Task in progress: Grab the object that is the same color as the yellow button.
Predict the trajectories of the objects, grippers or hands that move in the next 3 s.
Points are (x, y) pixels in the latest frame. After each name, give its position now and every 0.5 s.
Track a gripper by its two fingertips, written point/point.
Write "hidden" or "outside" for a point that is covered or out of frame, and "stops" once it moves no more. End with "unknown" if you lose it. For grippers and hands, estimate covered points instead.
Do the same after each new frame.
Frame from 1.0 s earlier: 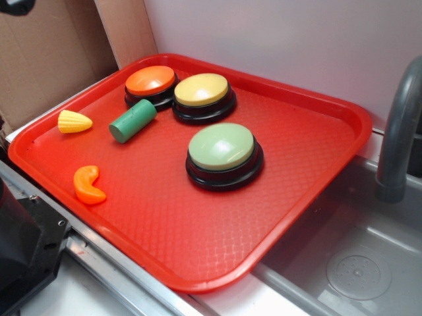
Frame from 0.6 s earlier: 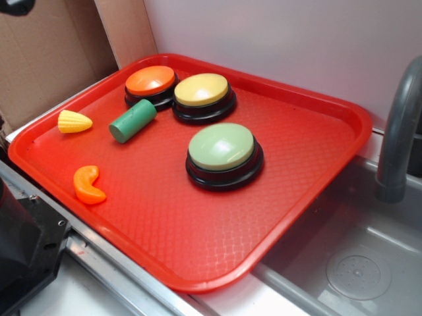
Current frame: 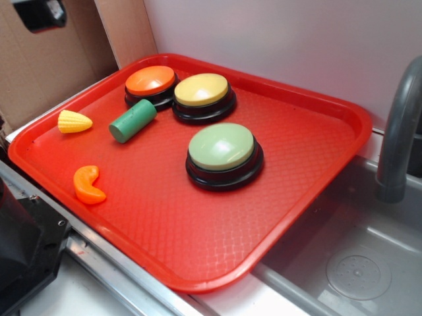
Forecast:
robot's right gripper: outside/(52, 33) (19, 75)/(70, 62) (34, 105)/(79, 88) (60, 130)/(101, 115) (66, 135)/(106, 119) (72, 134)/(96, 124) (68, 123)/(92, 115)

